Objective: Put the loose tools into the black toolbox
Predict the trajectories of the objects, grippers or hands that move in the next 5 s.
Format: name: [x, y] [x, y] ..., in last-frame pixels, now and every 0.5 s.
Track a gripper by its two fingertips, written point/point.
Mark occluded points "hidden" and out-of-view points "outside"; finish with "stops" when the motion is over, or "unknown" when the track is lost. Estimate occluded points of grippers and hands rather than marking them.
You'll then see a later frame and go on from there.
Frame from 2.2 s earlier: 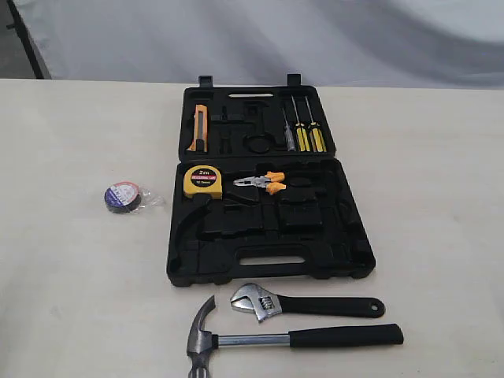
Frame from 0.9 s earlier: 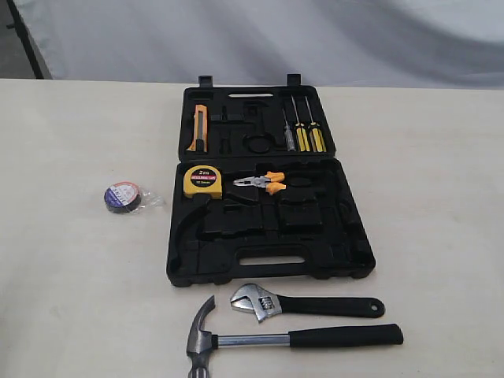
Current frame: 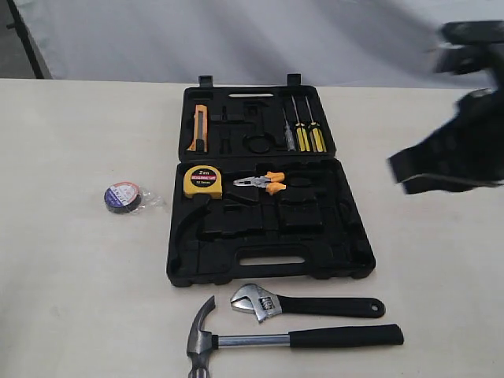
claw hammer with black handle: [291, 339] [291, 339] [292, 339] [292, 341] [279, 243] [277, 228] [269, 230] [265, 232] stops
robot's right gripper: [409, 183]/[409, 183] [240, 322]/[247, 303] [242, 368]/[241, 335] [239, 358]/[238, 343] [223, 251]/[224, 238] [227, 237]/[227, 226] [222, 241]/[222, 217] [221, 198]/[222, 197] [231, 244]/[231, 244] [209, 220]/[209, 220] [206, 196]/[207, 196]

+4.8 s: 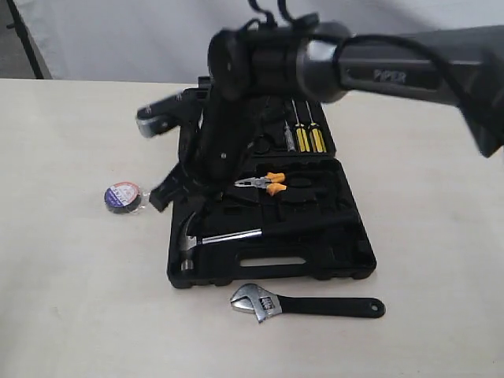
adjustable wrench: [306, 304] [306, 304] [306, 304] [306, 304] [306, 304] [306, 304] [306, 304] [307, 302] [306, 304] [307, 325] [307, 330]
robot's right gripper: [197, 211]/[198, 211] [224, 241]/[224, 241] [232, 243]/[232, 243] [209, 165]/[210, 165] [242, 238]/[242, 238] [284, 284]/[284, 282] [286, 320]/[291, 286] [287, 316]/[295, 285] [282, 323]/[289, 293] [278, 310]/[279, 305] [261, 268]/[263, 258]

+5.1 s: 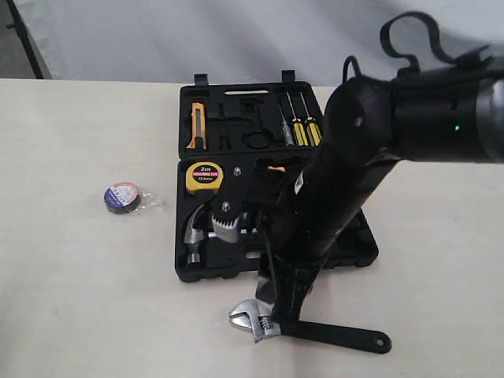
adjustable wrench: [307, 330] [307, 330] [306, 328] [303, 330] [298, 338] [290, 328] [258, 301] [234, 348] stops
robot's right gripper: [263, 298]/[269, 269] [275, 336]/[283, 294] [282, 338]/[286, 315] [267, 302]/[267, 302] [259, 350]/[268, 301] [263, 345]/[270, 319] [238, 297]/[244, 276] [242, 252]/[254, 230] [216, 374]/[230, 329] [207, 367]/[217, 346] [218, 261]/[219, 259]

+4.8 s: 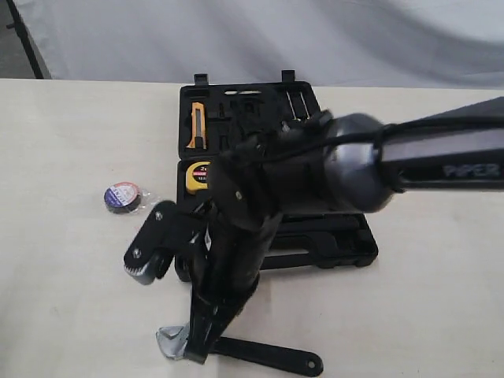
adjustable wrench: [237, 350] [237, 350] [237, 350] [242, 348] [264, 265] [284, 202] [291, 202] [290, 204] [290, 204] [289, 206] [281, 191]
robot's right gripper: [212, 317]/[213, 314] [194, 325]/[218, 279] [201, 368]/[223, 319] [219, 361]/[228, 338] [234, 270]/[242, 250] [270, 201]/[274, 184] [268, 211]/[278, 176] [256, 173]/[277, 147] [261, 208]/[279, 185] [270, 203]/[272, 200] [262, 179]/[264, 176]

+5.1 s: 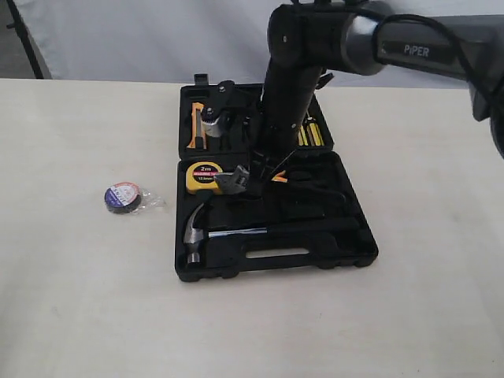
adjustable wrench: [279, 187] [283, 189] [280, 196] [277, 202] [274, 208] stops
wrapped roll of electrical tape: [124, 198] [124, 198] [124, 198] [124, 198] [131, 193] [162, 168] [193, 143] [228, 123] [251, 134] [261, 138] [260, 138]
robot's right gripper: [260, 183]/[261, 180] [264, 193]/[264, 189] [263, 223]/[272, 182] [234, 206]/[234, 206] [206, 177]/[206, 177] [83, 185]/[124, 165] [109, 202]/[137, 179] [216, 131]/[245, 119] [236, 151]/[263, 140] [243, 143]/[271, 133] [239, 142]/[276, 133]

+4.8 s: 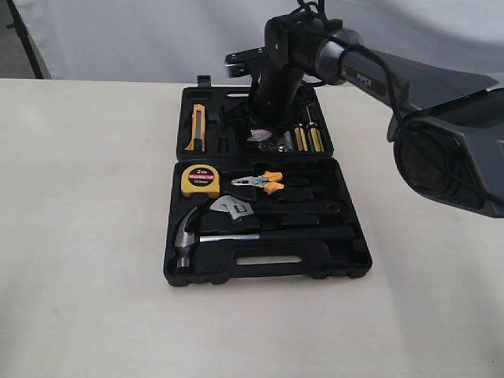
robot's right gripper: [240, 145]/[276, 134] [243, 123]/[276, 115] [264, 147]/[264, 147] [261, 123]/[262, 123] [319, 115]/[319, 115] [486, 170]/[486, 170] outside outside outside stops

